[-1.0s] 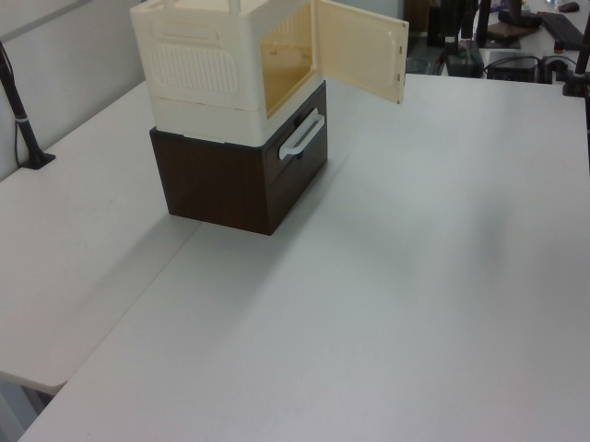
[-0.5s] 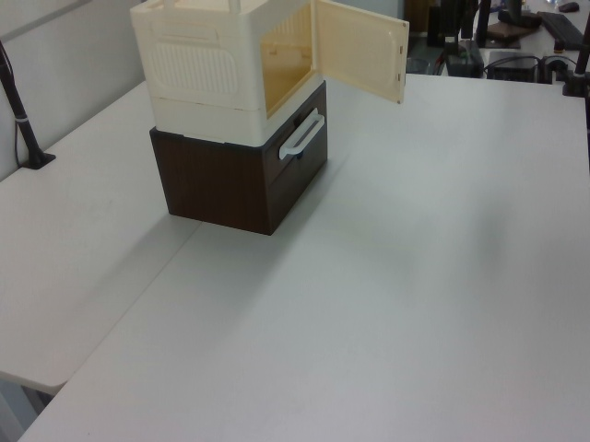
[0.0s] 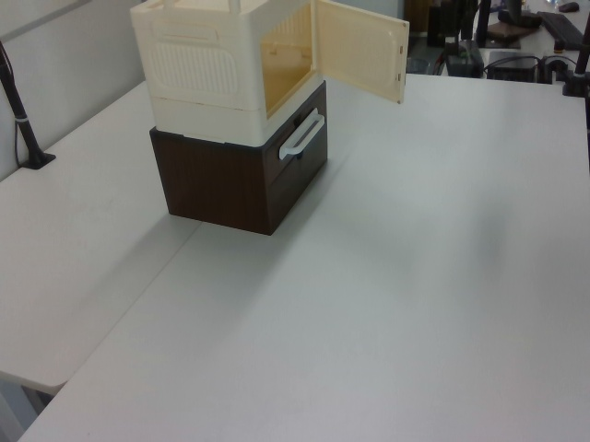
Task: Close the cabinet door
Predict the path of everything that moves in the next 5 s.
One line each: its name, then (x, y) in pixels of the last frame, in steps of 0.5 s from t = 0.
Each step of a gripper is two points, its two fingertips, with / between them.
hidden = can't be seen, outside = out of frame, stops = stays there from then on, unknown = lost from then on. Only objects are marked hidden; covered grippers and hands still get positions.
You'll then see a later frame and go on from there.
cream cabinet door with orange handle: (360, 50) (360, 50) (360, 50) (360, 50) (352, 52) (323, 57) (299, 59) (291, 54) stops
gripper: (467, 40)/(453, 55) (461, 51)/(457, 58) (440, 63)/(440, 63) (409, 62)/(410, 62) (378, 64)/(379, 65) (332, 58)/(333, 59) (292, 73)/(291, 74) (278, 59)/(277, 60) (305, 92)/(305, 93) (390, 94)/(390, 95) (423, 70)/(413, 82)

